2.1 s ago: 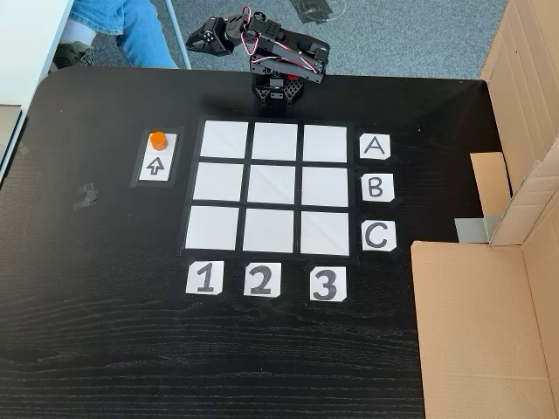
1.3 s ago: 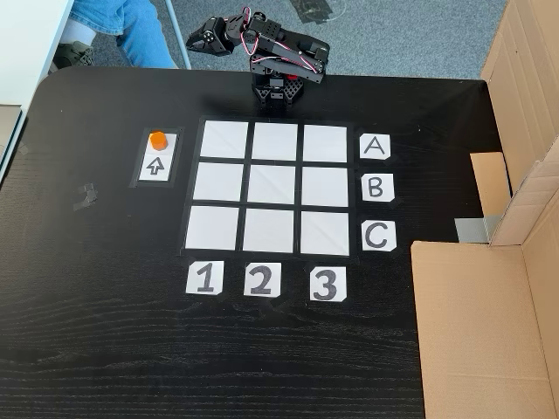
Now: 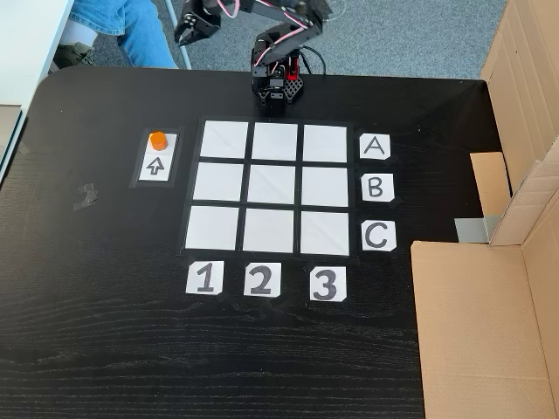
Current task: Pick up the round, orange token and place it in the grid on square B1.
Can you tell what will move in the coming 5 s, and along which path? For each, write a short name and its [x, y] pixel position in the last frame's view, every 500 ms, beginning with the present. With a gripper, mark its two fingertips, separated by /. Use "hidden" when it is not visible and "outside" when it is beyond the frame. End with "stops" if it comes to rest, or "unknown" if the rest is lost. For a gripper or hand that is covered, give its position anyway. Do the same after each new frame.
gripper: [180, 46]/[180, 46] [165, 69]/[163, 56] [164, 95]/[150, 68] [163, 104]/[148, 75] [168, 111]/[151, 80] [172, 118]/[142, 86] [167, 123]/[131, 93] [167, 125]/[128, 99] [171, 132]/[128, 109] [171, 133]/[127, 110] [169, 137]/[134, 119]

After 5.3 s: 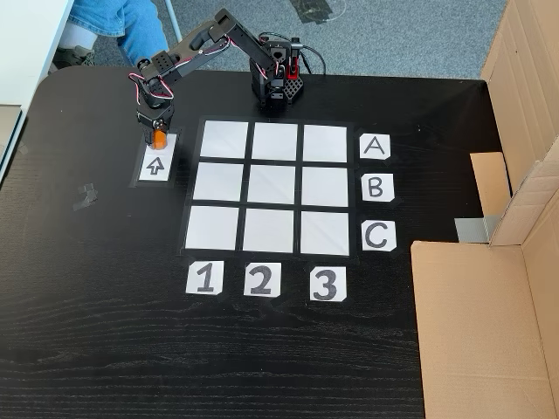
round orange token: [158, 140] [145, 118] [164, 115] [206, 134] [215, 149] [212, 158] [213, 168] [215, 174] [217, 179] stops
gripper: [169, 140]/[161, 136] [154, 125]/[147, 120] [170, 120]/[160, 115] [225, 137]/[215, 134] [226, 150]/[216, 147] [223, 158]/[213, 155] [222, 167]/[213, 164] [226, 173]/[217, 170] [227, 173]/[200, 164] [224, 167]/[189, 155] [198, 132]/[169, 111]

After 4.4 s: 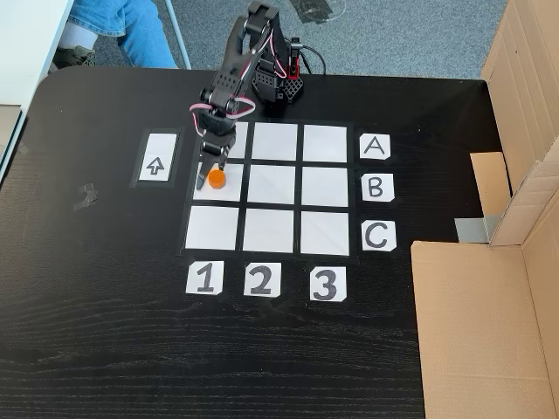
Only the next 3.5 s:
gripper: [227, 170]/[192, 158] [210, 144]/[177, 125] [164, 77]/[162, 69] [177, 47]/[177, 47] [184, 45]/[184, 45] stops

